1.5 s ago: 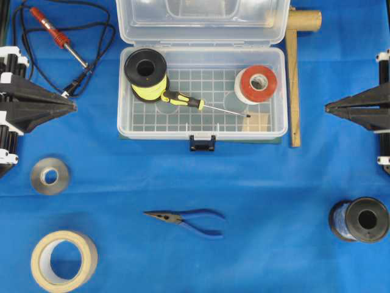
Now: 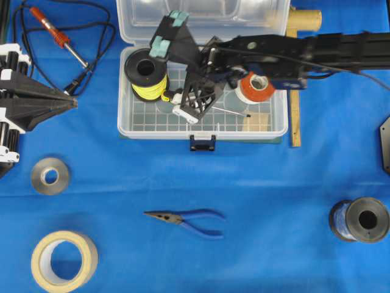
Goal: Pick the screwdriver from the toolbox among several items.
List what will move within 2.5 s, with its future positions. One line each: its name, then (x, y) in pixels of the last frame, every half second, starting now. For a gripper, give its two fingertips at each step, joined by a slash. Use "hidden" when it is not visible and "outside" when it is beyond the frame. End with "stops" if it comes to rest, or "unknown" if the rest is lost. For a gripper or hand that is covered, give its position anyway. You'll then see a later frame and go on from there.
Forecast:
yellow and black screwdriver: (199, 104) (200, 105) (210, 92) (208, 137) (193, 188) (188, 200)
robot's left gripper: (69, 102)/(69, 106) (68, 102)/(68, 106) (67, 101)/(67, 105) (68, 95)/(68, 99) stops
robot's right gripper: (176, 105)/(194, 79) (184, 108)/(195, 93) (191, 96)/(198, 84) (189, 143)/(196, 129) (173, 193)/(178, 180) (171, 201)/(177, 188)

